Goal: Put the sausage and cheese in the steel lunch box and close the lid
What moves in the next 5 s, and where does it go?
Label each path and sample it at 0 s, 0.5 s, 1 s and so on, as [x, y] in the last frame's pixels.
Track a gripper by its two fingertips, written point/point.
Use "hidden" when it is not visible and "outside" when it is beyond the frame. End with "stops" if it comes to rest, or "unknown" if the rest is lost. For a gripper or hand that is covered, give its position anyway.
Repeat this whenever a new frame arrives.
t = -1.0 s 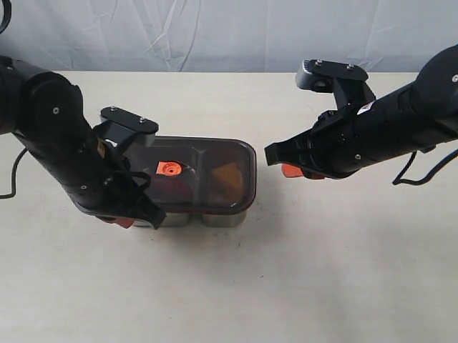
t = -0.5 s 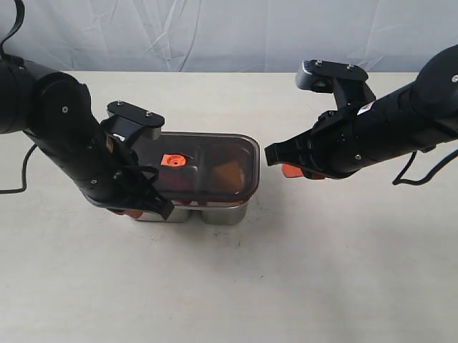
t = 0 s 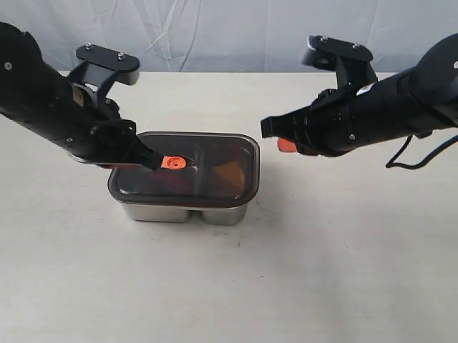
robot's left gripper: [136, 164]/[137, 164] [124, 148]/[124, 148] [132, 167]/[133, 167] [134, 170]/[134, 170] [134, 170]/[134, 170] [139, 170]/[139, 170] [61, 23]/[62, 23] outside outside outside outside
robot's right gripper: [282, 148]/[283, 148] [255, 136]/[255, 136] [239, 166]/[239, 166] [236, 179]/[237, 179] [235, 186]/[235, 186] [234, 183]/[234, 183] [252, 79]/[253, 79] [352, 59]/[353, 59] [398, 228]/[398, 228] outside outside

